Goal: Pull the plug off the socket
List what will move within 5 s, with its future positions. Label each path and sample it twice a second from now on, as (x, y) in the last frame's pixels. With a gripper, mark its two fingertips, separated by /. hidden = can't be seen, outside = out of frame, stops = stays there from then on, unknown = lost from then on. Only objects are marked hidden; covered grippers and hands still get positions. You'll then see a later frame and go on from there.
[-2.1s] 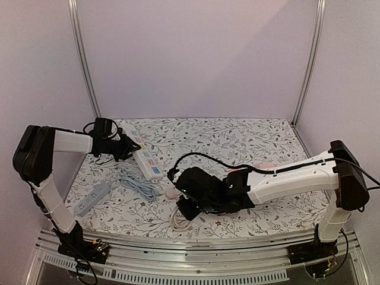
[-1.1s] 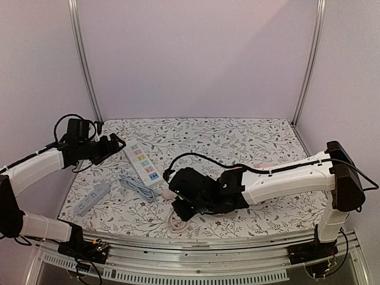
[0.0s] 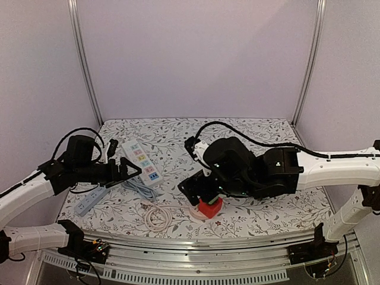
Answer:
round pink socket: (202, 210) (202, 210) (202, 210) (202, 210) (194, 213) stops
red cube plug: (210, 205) (210, 206) (209, 206) (208, 206) (200, 210) stops
white cube plug: hidden hidden hidden (196, 196) (189, 199) stops
robot's left gripper: (127, 178)/(141, 171) (148, 179)/(164, 174) (161, 182)/(179, 179) (166, 184)/(179, 182) (174, 197)/(184, 195) (180, 201)/(188, 199) (181, 207)/(189, 205) (183, 205)/(191, 202) (186, 206)/(193, 204) (189, 206)/(194, 204) (189, 206)/(194, 205)
robot's right gripper: (179, 187)/(203, 171) (213, 189)/(235, 177) (201, 197)/(219, 186) (204, 200)/(212, 195) (194, 205)/(204, 199) stops

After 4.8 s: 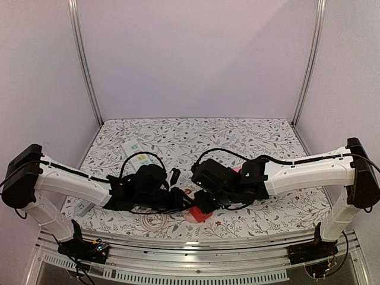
robot's left gripper: (189, 206)/(194, 204) (189, 206)/(194, 205) (189, 206)/(194, 205) (190, 205)/(194, 204) (190, 206)/(195, 204) (191, 206)/(195, 204) (191, 205)/(195, 204) (192, 205)/(196, 204) (185, 206)/(191, 205) (165, 195)/(183, 192) (146, 200)/(165, 196)
robot's right gripper: (196, 204)/(205, 200) (195, 206)/(205, 200) (195, 205)/(205, 200) (196, 204)/(206, 199) (196, 205)/(206, 200) (197, 204)/(207, 199) (198, 203)/(208, 199) (189, 199)/(199, 194) (197, 193)/(208, 188) (237, 178)/(247, 176) (237, 191)/(246, 189)

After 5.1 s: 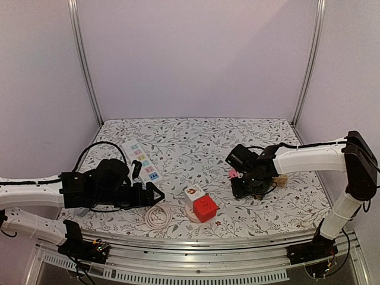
round pink socket: (199, 211) (199, 211) (199, 211) (199, 211) (199, 211) (199, 212) (194, 214) (190, 216) stops
coiled pink cord: (158, 217) (158, 217) (158, 217) (158, 217) (158, 217) (158, 217) (154, 220) (149, 226) (147, 230) stops
red cube plug: (205, 209) (205, 209) (205, 209) (205, 209) (205, 209) (204, 209) (200, 211) (196, 213) stops
white cube plug: (194, 197) (194, 197) (194, 197) (194, 197) (194, 197) (193, 197) (189, 200) (184, 203) stops
robot's left gripper: (145, 200)/(164, 196) (146, 203)/(166, 200) (154, 201)/(174, 198) (160, 196)/(179, 191) (157, 198)/(176, 193) (159, 197)/(177, 192) (161, 197)/(179, 192) (161, 199)/(179, 197) (167, 205)/(184, 206) (169, 204)/(185, 206) (176, 201)/(187, 205)
robot's right gripper: (235, 193)/(244, 191) (229, 193)/(245, 190) (217, 183)/(237, 176) (192, 210)/(213, 197) (193, 212)/(214, 198) (195, 214)/(212, 202) (192, 215)/(205, 205) (189, 219)/(200, 208) stops

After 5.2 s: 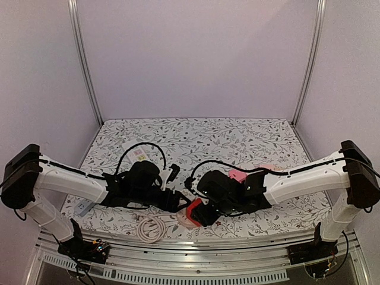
round pink socket: (191, 217) (194, 216) (196, 217) (197, 217) (198, 218) stops
coiled pink cord: (151, 229) (154, 227) (156, 227) (156, 227) (157, 227) (157, 227) stops
red cube plug: (198, 212) (201, 210) (202, 214) stops
robot's left gripper: (178, 200)/(190, 204) (181, 197)/(193, 202) (183, 199)/(195, 204) stops
robot's right gripper: (192, 216)/(203, 206) (194, 214)/(205, 205) (195, 219)/(207, 208) (196, 217)/(209, 207) (198, 215)/(211, 206) (197, 219)/(209, 209) (198, 218)/(210, 208) stops

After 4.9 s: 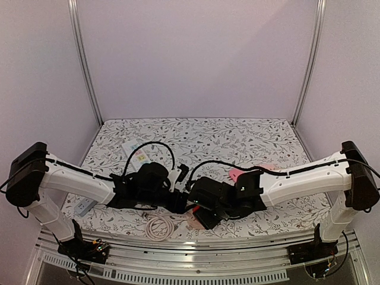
red cube plug: (204, 216) (206, 212) (204, 215) (206, 213) (207, 211) (202, 216) (204, 210) (231, 190) (243, 181) (245, 179) (248, 192)
robot's left gripper: (185, 200)/(196, 205) (185, 199)/(196, 204) (185, 200)/(196, 205) (185, 200)/(196, 205) (186, 199)/(197, 204) (186, 200)/(197, 204) (186, 200)/(197, 205) (184, 201)/(196, 205) (175, 199)/(194, 207) (170, 197)/(189, 203) (169, 197)/(188, 202)
robot's right gripper: (198, 218)/(210, 207) (199, 214)/(212, 205) (197, 219)/(209, 207) (197, 218)/(210, 206) (201, 212)/(214, 204) (194, 215)/(207, 204) (194, 216)/(207, 204) (231, 185)/(246, 180) (237, 180)/(251, 177) (239, 178)/(253, 175) (237, 174)/(258, 171)

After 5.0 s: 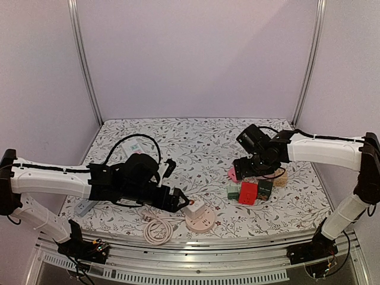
white cube plug: (194, 207) (194, 207) (194, 207) (194, 207) (193, 208) (189, 204) (187, 203) stops
robot's left gripper: (169, 197)/(188, 202) (174, 199)/(193, 202) (176, 201)/(194, 203) (179, 204)/(197, 207) (186, 202)/(203, 206) (184, 200)/(201, 203) (170, 194)/(190, 195) (149, 195)/(169, 192) (141, 199)/(160, 196) (143, 204)/(161, 203) (143, 208)/(160, 207)
robot's right gripper: (237, 173)/(259, 170) (227, 190)/(245, 189) (204, 221)/(219, 220) (202, 222)/(216, 222) (202, 218)/(214, 219) (201, 210)/(211, 211) (200, 200)/(214, 201) (194, 189)/(216, 192) (184, 190)/(211, 192) (176, 196)/(202, 197) (171, 201)/(196, 201)

